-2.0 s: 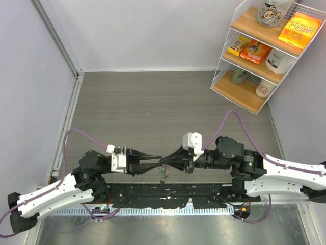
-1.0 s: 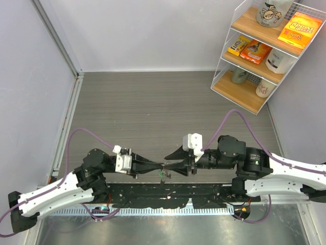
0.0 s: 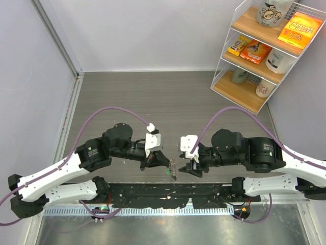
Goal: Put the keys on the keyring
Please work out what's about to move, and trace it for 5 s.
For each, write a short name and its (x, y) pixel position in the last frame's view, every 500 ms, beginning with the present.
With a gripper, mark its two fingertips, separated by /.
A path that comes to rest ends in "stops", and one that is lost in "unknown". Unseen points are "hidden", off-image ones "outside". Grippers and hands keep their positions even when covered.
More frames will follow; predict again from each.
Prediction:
metal keyring plate with rings: (172, 170) (169, 177) (167, 180) stops
key with green tag: (168, 173) (167, 179) (165, 181) stops
key with black tag: (174, 178) (170, 186) (167, 189) stops
second key with black tag: (173, 168) (170, 175) (168, 177) (167, 178) (166, 179) (166, 179) (166, 179) (168, 179) (167, 179) stops
robot's left gripper: (169, 163)/(169, 163) (166, 172)/(166, 172) (164, 173)/(164, 173) (163, 173)/(163, 173) stops
robot's right gripper: (180, 170)/(180, 157) (176, 171)/(175, 161) (169, 173)/(168, 164) (166, 173)/(165, 166) (164, 173)/(164, 167) (163, 173)/(163, 168) (165, 173)/(164, 168) (166, 174)/(165, 167) (165, 173)/(164, 167) (164, 171)/(163, 168) (163, 170)/(162, 170)

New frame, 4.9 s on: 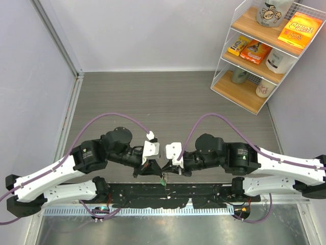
metal keyring plate with rings: (165, 180) (172, 178) (173, 171) (171, 173) (171, 174) (171, 175) (172, 178) (172, 182) (171, 172) (171, 165) (172, 168)
key with green tag: (164, 183) (169, 179) (169, 175) (169, 179) (169, 179) (169, 179) (169, 178) hidden (165, 174) (168, 176) hidden
key with black tag: (166, 189) (173, 185) (174, 177) (172, 183) (173, 184) (175, 186) (179, 187) (182, 193) (173, 183) (171, 174) (178, 173)
second key with black tag: (166, 178) (165, 171) (170, 164) (167, 166) (167, 168) (169, 170) (175, 173) (178, 173) (168, 164) (166, 158) (167, 159)
robot's left gripper: (162, 173)/(162, 173) (159, 162)/(159, 171) (165, 157)/(165, 166) (173, 158)/(171, 170) (173, 162)/(170, 175) (171, 163)/(168, 175) (170, 167)/(169, 170) (171, 167)/(170, 169) (168, 160)/(168, 165) (168, 154)/(167, 167) (163, 143)/(165, 158)
robot's right gripper: (163, 170)/(163, 170) (169, 168)/(169, 168) (175, 162)/(175, 162) (173, 164)/(173, 163) (173, 164)/(173, 164) (173, 164)/(173, 163) (174, 163)/(174, 163) (171, 162)/(171, 161) (169, 154)/(169, 154) (170, 150)/(170, 150) (172, 152)/(172, 152)

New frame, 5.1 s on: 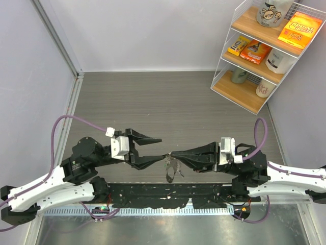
metal keyring plate with rings: (172, 169) (167, 167) (167, 170) (173, 170) (172, 170) (172, 169) (170, 167) (168, 172) (167, 174) stops
key with green tag: hidden (162, 168) (164, 168) (168, 169) (167, 167) (168, 168) (167, 169) (165, 176) stops
key with black tag: (180, 174) (161, 176) (161, 179) (171, 180) (175, 176) (173, 178) (172, 175) (171, 178) (170, 179) (165, 181) (170, 180)
second key with black tag: (167, 160) (164, 157) (168, 162) (169, 164) (168, 165) (170, 164) (169, 163) (170, 171) (171, 174) (167, 174) (170, 174)
robot's left gripper: (161, 141)/(164, 156) (161, 149)/(161, 162) (167, 152)/(167, 159) (168, 155)/(168, 160) (169, 156)/(168, 159) (169, 157)/(169, 157) (167, 157)/(167, 157) (167, 165)/(167, 165) (165, 167)/(165, 167) stops
robot's right gripper: (172, 153)/(172, 152) (171, 154)/(171, 154) (171, 155)/(171, 155) (171, 155)/(171, 155) (169, 156)/(169, 156) (170, 155)/(170, 155) (182, 158)/(183, 147) (171, 168)/(172, 157) (170, 168)/(170, 159) (166, 167)/(166, 160) (165, 165)/(165, 164)

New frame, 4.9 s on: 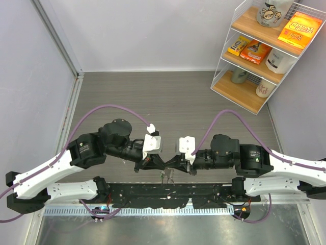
metal keyring plate with rings: (167, 176) (167, 172) (167, 171) (172, 175) (169, 170) (167, 155) (165, 133) (152, 131) (158, 138) stops
key with green tag: (162, 176) (165, 177) (165, 176) (166, 172) (167, 166) (165, 156) hidden hidden (161, 146) stops
key with black tag: (170, 181) (171, 178) (167, 177) (181, 180) (167, 175) (166, 165) (166, 141) (148, 142) (144, 130) stops
second key with black tag: (171, 175) (164, 168) (164, 168) (177, 172) (169, 162) (166, 149) hidden hidden (170, 135) (174, 137) (176, 138)
robot's left gripper: (165, 168)/(165, 168) (163, 158)/(163, 165) (164, 156)/(164, 163) (167, 161)/(167, 164) (166, 158)/(166, 163) (146, 135)/(152, 145) (136, 132)/(150, 149) (134, 136)/(147, 152) (135, 137)/(148, 153) (135, 136)/(149, 152) (132, 135)/(147, 149)
robot's right gripper: (165, 165)/(165, 164) (168, 165)/(168, 164) (169, 163)/(169, 163) (169, 161)/(169, 161) (169, 159)/(169, 158) (169, 144)/(169, 144) (169, 122)/(169, 122) (157, 119)/(157, 118) (171, 142)/(173, 141) (170, 131)/(186, 124) (183, 122)/(202, 118)

